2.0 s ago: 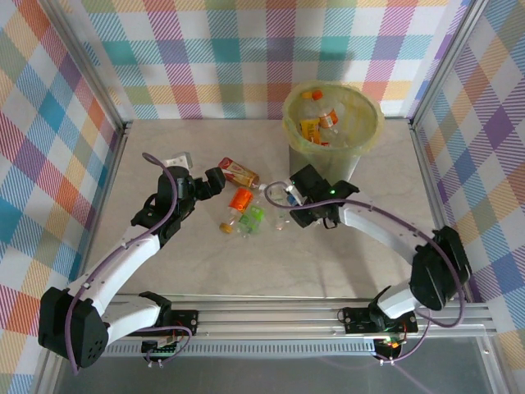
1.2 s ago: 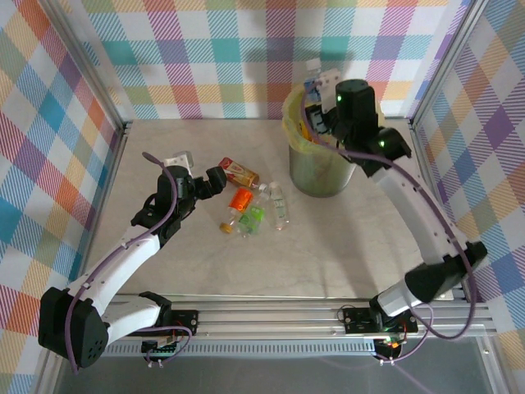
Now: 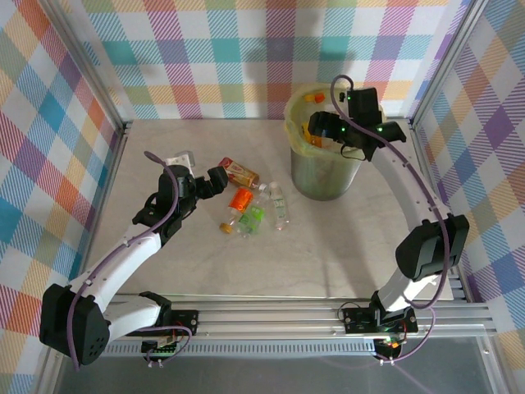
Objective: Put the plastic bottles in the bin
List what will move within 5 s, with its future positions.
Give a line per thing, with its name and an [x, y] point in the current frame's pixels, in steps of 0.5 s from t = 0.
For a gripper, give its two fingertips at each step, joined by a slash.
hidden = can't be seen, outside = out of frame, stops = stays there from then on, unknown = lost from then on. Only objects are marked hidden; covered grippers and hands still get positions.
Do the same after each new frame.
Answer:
clear bottle with white label: [279, 205] [279, 205] [279, 205] [279, 205] [279, 205] [279, 204] [276, 195] [274, 186] [272, 177] [308, 129] [332, 113]
robot's left gripper: [194, 178]/[220, 170] [193, 179]/[220, 171] [186, 182]/[212, 172] [181, 187]/[207, 175] [178, 190]/[204, 178] [178, 190]/[204, 178] [181, 192]/[207, 180] [184, 191]/[210, 180] [186, 189]/[211, 178] stops
robot's right gripper: [314, 124]/[341, 131] [297, 124]/[329, 123] [271, 182]/[303, 172] [269, 212]/[295, 204] [270, 208]/[291, 204] [270, 207]/[287, 203] [272, 205]/[285, 203] [277, 204]/[291, 202] [268, 184]/[281, 181] [302, 119]/[318, 119] [334, 106]/[348, 110]

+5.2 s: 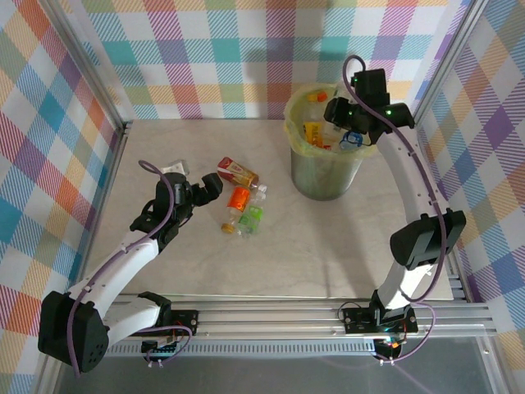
clear bottle with white label: [337, 115] [336, 122] [334, 130] [331, 136] stops
green-label bottle: [251, 214] [251, 214] [251, 214] [251, 214] [251, 214] [251, 214] [251, 214] [259, 216] [267, 218] [274, 219] [281, 220]
robot's left gripper: [189, 188]/[214, 178] [190, 188]/[216, 178] [191, 187]/[216, 177] [198, 188]/[223, 180] [196, 198]/[222, 191] [193, 202]/[218, 193] [192, 203]/[218, 194] [192, 203]/[218, 194] [190, 201]/[215, 191] stops
robot's right gripper: [331, 112]/[344, 117] [332, 118]/[350, 124] [337, 120]/[363, 127] [313, 128]/[347, 130] [265, 203]/[297, 200] [247, 216]/[275, 215] [243, 213]/[270, 213] [248, 213]/[272, 214] [262, 218]/[287, 219] [266, 219]/[286, 219] [271, 221]/[286, 220]

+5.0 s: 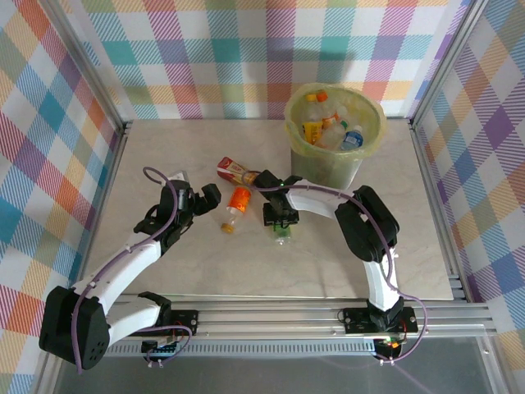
green-label bottle: [281, 220] [274, 205] [278, 178] [305, 136] [337, 114] [352, 118] [351, 126] [353, 130] stops
robot's left gripper: [187, 201]/[212, 190] [187, 202]/[212, 191] [187, 202]/[212, 191] [188, 201]/[213, 190] [189, 198]/[214, 188] [192, 199]/[217, 189] [192, 198]/[217, 188] [193, 198]/[218, 189] [209, 198]/[236, 197] [221, 199]/[248, 205] [225, 203]/[250, 209]
robot's right gripper: [271, 221]/[286, 220] [265, 210]/[281, 206] [254, 184]/[269, 178] [289, 134]/[307, 129] [330, 110]/[346, 110] [339, 113]/[355, 113] [336, 120]/[362, 117] [335, 111]/[367, 108] [318, 125]/[354, 121] [325, 139]/[361, 139] [325, 140]/[360, 139]

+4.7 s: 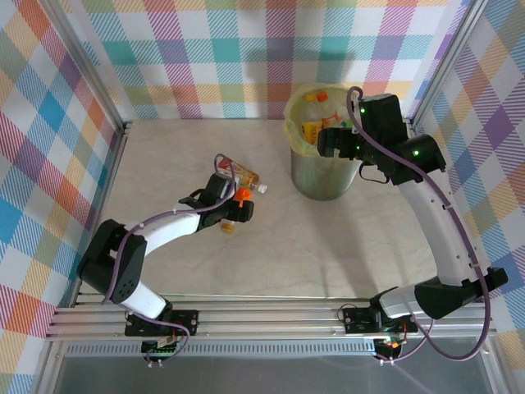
orange-label bottle: [235, 207] [235, 207] [240, 209] [238, 207] [245, 144] [305, 98] [319, 109] [332, 120] [337, 126] stops
robot's left gripper: [222, 202]/[248, 208] [229, 201]/[252, 207] [235, 204]/[250, 208] [233, 201]/[247, 205] [242, 139]/[258, 142] [302, 93]/[317, 94] [324, 97]/[337, 96] [328, 104]/[346, 101] [319, 95]/[342, 94] [256, 73]/[290, 74] [201, 141]/[233, 138]
robot's right gripper: [325, 139]/[361, 139] [324, 139]/[360, 139] [327, 142]/[362, 142] [333, 148]/[369, 150] [352, 155]/[389, 161] [363, 159]/[400, 168] [362, 161]/[399, 171] [362, 160]/[398, 170] [362, 154]/[398, 163] [345, 133]/[370, 136] [337, 122]/[353, 122]

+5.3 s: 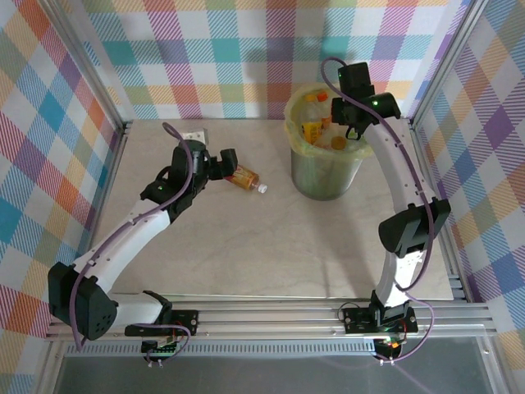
orange-label bottle: [339, 125] [331, 123] [323, 123] [312, 129] stops
red and gold label bottle: [240, 175] [240, 175] [240, 175] [240, 175] [240, 175] [240, 175] [240, 175] [250, 154] [264, 128] [277, 102] [310, 102]
robot's left gripper: [197, 157]/[228, 153] [185, 166]/[215, 159] [171, 172]/[200, 160] [153, 180]/[179, 164] [151, 193]/[178, 176] [155, 195]/[181, 178] [157, 194]/[183, 177] [157, 194]/[183, 178] [153, 193]/[178, 176] [151, 192]/[177, 175] [156, 187]/[182, 172]
robot's right gripper: [342, 111]/[356, 112] [342, 102]/[357, 101] [291, 109]/[312, 103] [240, 154]/[260, 141] [233, 185]/[253, 167] [230, 180]/[247, 161] [227, 185]/[244, 166] [229, 185]/[239, 175] [218, 161]/[231, 151] [270, 100]/[290, 93] [338, 94]/[358, 97]

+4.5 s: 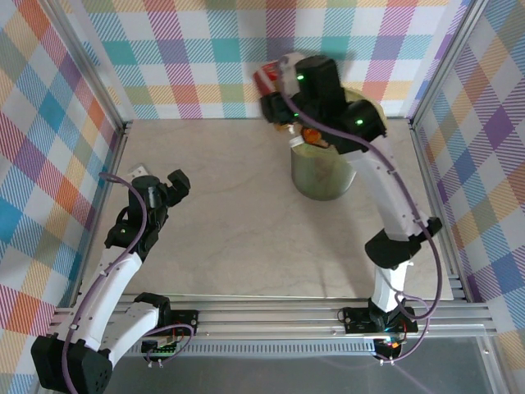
red and gold label bottle: [277, 102] [310, 102] [336, 105] [337, 113] [338, 118] stops
robot's left gripper: [151, 192]/[177, 175] [156, 187]/[182, 172] [157, 187]/[183, 173] [157, 187]/[183, 173] [157, 187]/[184, 174] [154, 188]/[181, 174] [145, 199]/[173, 186] [149, 212]/[178, 202] [153, 205]/[183, 199] [150, 202]/[179, 197] [161, 201]/[188, 197]
robot's right gripper: [268, 100]/[287, 94] [338, 94]/[358, 97] [330, 102]/[348, 106] [329, 104]/[355, 110] [329, 101]/[358, 107] [342, 129]/[376, 136] [363, 192]/[396, 202] [368, 211]/[399, 223] [363, 205]/[394, 211] [360, 197]/[390, 202] [356, 193]/[386, 196]

